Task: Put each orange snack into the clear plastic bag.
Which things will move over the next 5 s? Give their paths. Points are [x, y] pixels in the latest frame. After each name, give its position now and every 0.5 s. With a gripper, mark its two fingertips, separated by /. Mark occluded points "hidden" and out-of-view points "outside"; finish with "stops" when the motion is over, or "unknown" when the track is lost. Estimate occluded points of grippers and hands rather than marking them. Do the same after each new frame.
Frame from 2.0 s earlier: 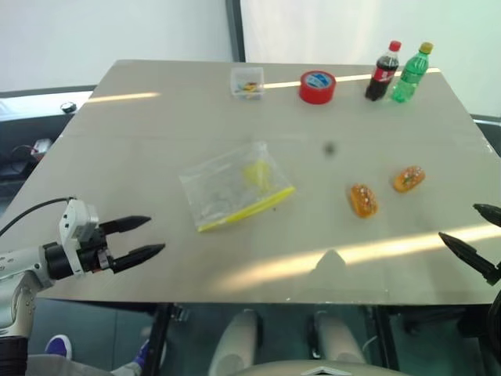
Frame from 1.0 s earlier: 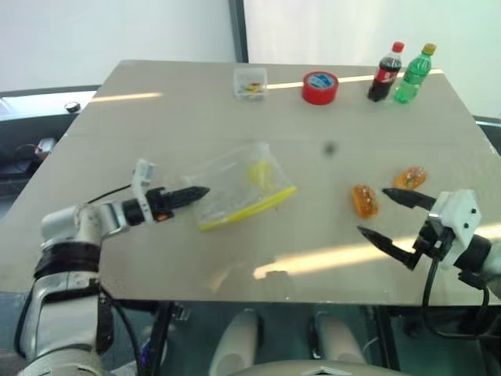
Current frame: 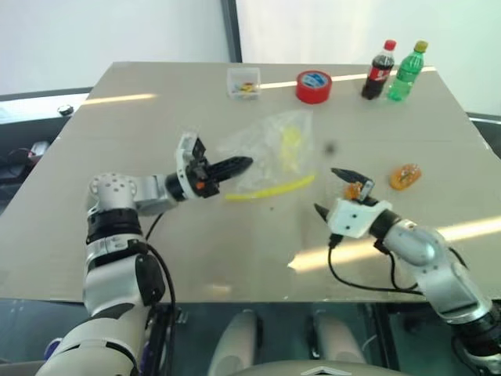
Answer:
clear plastic bag with yellow zipper: [269, 156] [272, 139] [269, 131] [268, 120] [272, 119] [273, 116] [281, 111] [289, 130] [302, 147] [294, 151] [287, 154]
left gripper: [254, 160]/[251, 163] [256, 141]/[254, 145] [255, 133]/[253, 137] [254, 125]/[252, 129] [257, 127]/[255, 131] [258, 130]/[257, 133] [260, 135]/[258, 139] [263, 150]/[260, 155] [258, 174]/[256, 183] [269, 167]/[283, 184] [277, 167]/[293, 185]
right gripper: [314, 204]/[330, 169] [296, 177]/[317, 147] [299, 161]/[312, 143] [307, 143]/[309, 139] [311, 139]/[314, 134] [309, 138]/[320, 123] [319, 118]/[321, 114] [324, 120]/[326, 116] [336, 128]/[338, 124] [327, 135]/[330, 132] [318, 139]/[321, 135]

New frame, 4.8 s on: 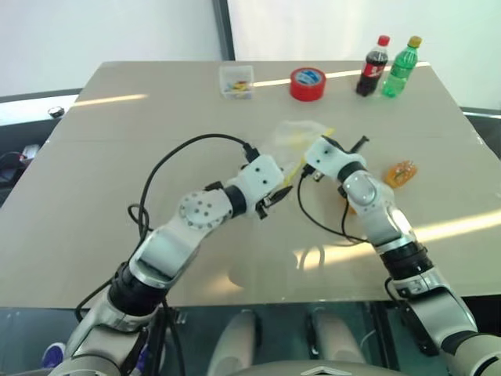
clear plastic bag with yellow zipper: [288, 154] [285, 154] [281, 155] [279, 155] [277, 154] [274, 154] [278, 158] [282, 163] [278, 160] [275, 152] [275, 148]
left gripper: [276, 167]/[294, 186] [280, 167]/[293, 184] [284, 167]/[293, 182] [288, 167]/[292, 179] [277, 170]/[279, 177] [268, 176]/[269, 179] [268, 175]/[269, 178] [268, 173]/[269, 177] [267, 169]/[268, 172] [263, 165]/[264, 168] [262, 161]/[264, 164]
right gripper: [319, 139]/[323, 135] [316, 139]/[319, 136] [312, 140]/[315, 137] [309, 141]/[312, 138] [313, 148]/[317, 144] [315, 160]/[320, 155] [305, 165]/[310, 161] [295, 170]/[300, 166] [290, 173]/[305, 157] [315, 185]/[337, 157] [340, 198]/[360, 183]

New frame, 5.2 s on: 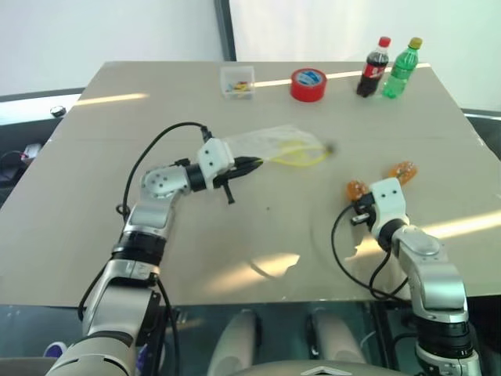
clear plastic bag with yellow zipper: [276, 146] [277, 149] [279, 159] [280, 162] [281, 164] [282, 164] [281, 165] [280, 165] [280, 165] [279, 165] [272, 172]
orange bread snack: [358, 197] [320, 167] [314, 171] [306, 173] [298, 175] [296, 175] [295, 175] [294, 175] [295, 175] [294, 172] [286, 166]
orange bread snack: [401, 174] [401, 174] [401, 174] hidden hidden [405, 174] [406, 173] [394, 171] [333, 175] [310, 182] [300, 179]
left gripper: [262, 159]/[264, 162] [264, 163]/[265, 166] [270, 173]/[271, 177] [268, 175]/[269, 179] [266, 177]/[267, 181] [267, 179]/[268, 183] [267, 181]/[269, 184] [268, 181]/[269, 185] [269, 179]/[269, 182] [269, 180]/[270, 183] [267, 197]/[268, 201]
right gripper: [351, 203]/[369, 196] [315, 175]/[330, 167] [312, 179]/[323, 168] [324, 174]/[342, 161] [337, 168]/[361, 153] [368, 163]/[403, 162] [391, 166]/[421, 171] [385, 173]/[403, 173] [327, 181]/[341, 173] [308, 189]/[321, 180] [296, 182]/[308, 174]

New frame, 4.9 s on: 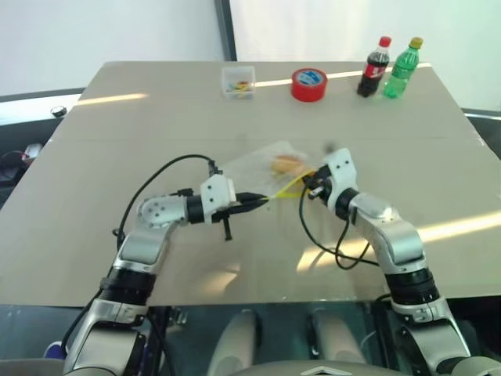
clear plastic bag with yellow zipper: [272, 172] [270, 174] [271, 175] [273, 172] [274, 169] [272, 171] [278, 160] [284, 150] [287, 152] [287, 154] [289, 156]
orange bread snack: [288, 165] [279, 171] [276, 175] [281, 174] [285, 174] [287, 176] [287, 164] [288, 152] [289, 150] [289, 151] [298, 155]
orange bread snack: [305, 179] [276, 183] [268, 183] [275, 180] [279, 178] [280, 181] [274, 169] [268, 157] [268, 157] [269, 161] [282, 161]
left gripper: [268, 197]/[268, 201] [266, 197]/[268, 201] [265, 197]/[267, 201] [264, 180]/[265, 183] [263, 171]/[264, 174] [261, 178]/[263, 181] [260, 159]/[262, 162] [259, 139]/[260, 143] [258, 141]/[260, 144] [258, 146]/[260, 150] [259, 146]/[261, 150]
right gripper: [301, 179]/[314, 172] [276, 191]/[286, 179] [265, 193]/[280, 165] [298, 197]/[314, 172] [317, 192]/[330, 171] [315, 175]/[318, 170] [335, 170]/[342, 161] [355, 164]/[366, 153] [337, 164]/[349, 148] [320, 161]/[327, 147] [329, 153]/[332, 146]

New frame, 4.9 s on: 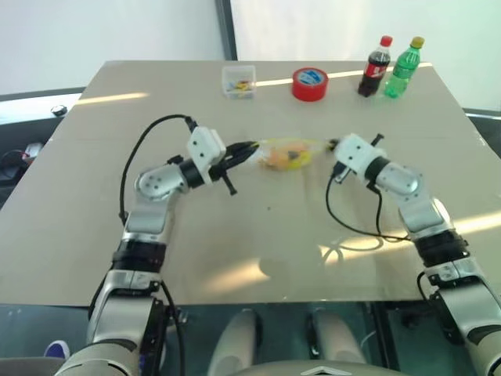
clear plastic bag with yellow zipper: [288, 154] [293, 167] [294, 177] stops
orange bread snack: [294, 152] [311, 165] [319, 174] [315, 176] hidden [315, 176] stops
orange bread snack: [279, 159] [291, 168] [296, 175] [292, 177] stops
left gripper: [258, 142]/[260, 146] [262, 165]/[263, 169] [265, 181]/[266, 184] [267, 183]/[268, 187] [268, 183]/[268, 187] [268, 183]/[268, 187] [267, 183]/[268, 187] [267, 183]/[268, 187] [267, 183]/[268, 187] stops
right gripper: [326, 147]/[330, 141] [338, 175]/[340, 168] [335, 194]/[343, 179] [301, 195]/[314, 169] [268, 196]/[275, 172] [266, 194]/[270, 176] [266, 189]/[267, 180] [267, 187]/[269, 181] [267, 187]/[269, 182] [269, 189]/[272, 181] [277, 187]/[279, 181]

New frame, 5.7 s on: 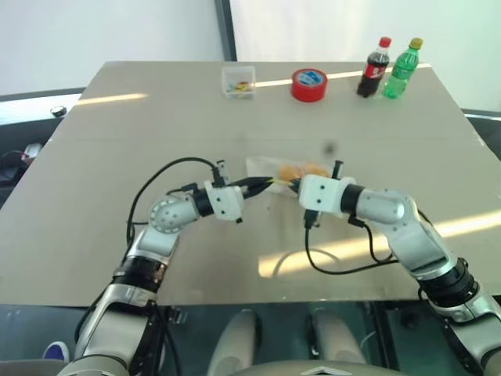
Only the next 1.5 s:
clear plastic bag with yellow zipper: [294, 179] [297, 176] [308, 152] [307, 144]
orange bread snack: [315, 176] [318, 176] [323, 160] [324, 148]
orange bread snack: [292, 176] [294, 175] [299, 164] [300, 152]
left gripper: [273, 178]/[273, 182] [272, 171]/[272, 175] [267, 132]/[268, 136] [265, 128]/[267, 132]
right gripper: [288, 185]/[290, 181] [334, 184]/[336, 179] [358, 143]/[361, 137] [358, 141]/[361, 135]

